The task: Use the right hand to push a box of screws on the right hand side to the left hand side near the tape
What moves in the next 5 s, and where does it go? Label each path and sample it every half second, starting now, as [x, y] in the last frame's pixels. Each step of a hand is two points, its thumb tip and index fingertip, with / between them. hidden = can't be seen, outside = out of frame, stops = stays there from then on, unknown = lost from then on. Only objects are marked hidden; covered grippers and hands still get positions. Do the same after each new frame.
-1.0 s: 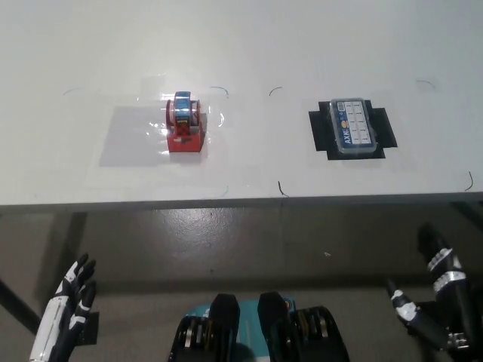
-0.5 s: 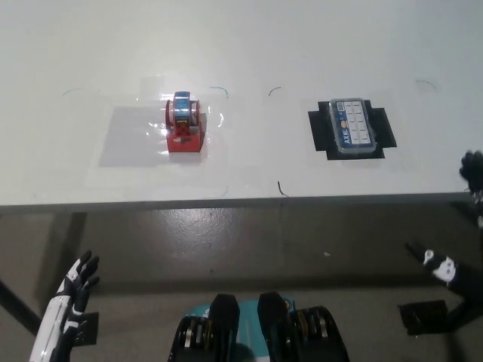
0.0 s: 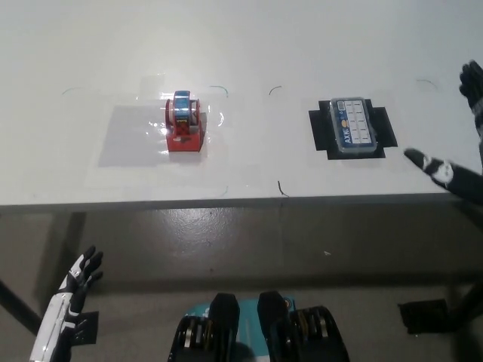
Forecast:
clear plastic screw box with blue label: [352, 126] [354, 125] [355, 124] [355, 124] [353, 124] [343, 125] [315, 127] [274, 131] [248, 134] [236, 136] [233, 137]
left hand: [83, 287]/[93, 247] [87, 299]/[99, 256] [88, 306]/[102, 262] [89, 305]/[103, 261] [89, 303]/[104, 257] [88, 297]/[104, 250] [88, 290]/[104, 242] [86, 283]/[103, 235] [87, 280]/[103, 231] [88, 275]/[104, 224] [85, 268]/[102, 216]
right hand: [406, 152]/[473, 62] [378, 82]/[432, 17] [359, 68]/[405, 25] [357, 91]/[401, 61] [353, 107]/[397, 80] [335, 110]/[377, 85] [304, 107]/[344, 89] [276, 98]/[311, 94] [257, 93]/[291, 94] [251, 89]/[282, 97] [252, 86]/[280, 97]

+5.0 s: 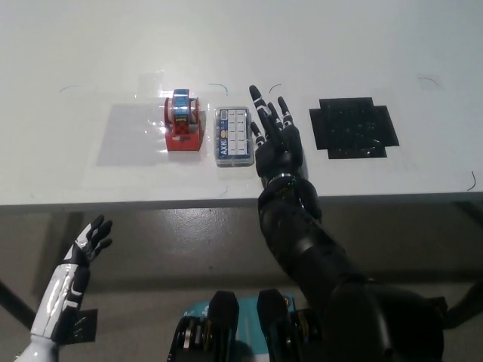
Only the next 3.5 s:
clear plastic screw box with blue label: [233, 137] [219, 139] [215, 140] [215, 140] [217, 140] [209, 142] [214, 141] [217, 141]
red tape dispenser: [183, 122] [181, 121] [177, 122] [177, 122] [178, 122] [171, 125] [177, 124] [179, 123]
left hand: [85, 268]/[102, 216] [84, 260]/[100, 207] [82, 256]/[99, 203] [83, 256]/[100, 203] [83, 254]/[100, 201] [78, 232]/[96, 180] [71, 227]/[88, 180] [70, 241]/[87, 196]
right hand: [252, 86]/[280, 97] [226, 95]/[262, 98] [215, 98]/[254, 97] [286, 85]/[337, 64] [360, 131]/[425, 94] [411, 246]/[471, 205] [400, 279]/[452, 233] [394, 267]/[445, 220]

